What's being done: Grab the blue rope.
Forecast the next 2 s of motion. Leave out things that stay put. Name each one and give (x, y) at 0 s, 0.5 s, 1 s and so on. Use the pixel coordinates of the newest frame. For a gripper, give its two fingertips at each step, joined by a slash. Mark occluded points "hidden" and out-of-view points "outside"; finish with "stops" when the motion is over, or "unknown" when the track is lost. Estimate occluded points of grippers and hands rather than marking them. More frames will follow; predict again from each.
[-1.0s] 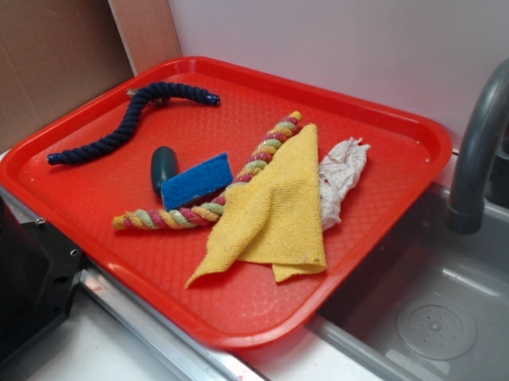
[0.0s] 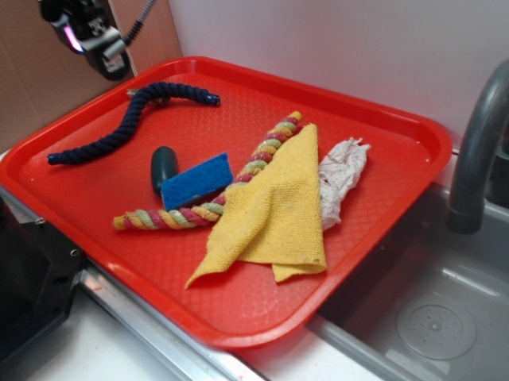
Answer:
robot's right gripper: (92, 54)/(122, 73) (101, 113)/(129, 136) (93, 131)/(132, 151) (116, 143)/(136, 151) (139, 103)/(155, 109)

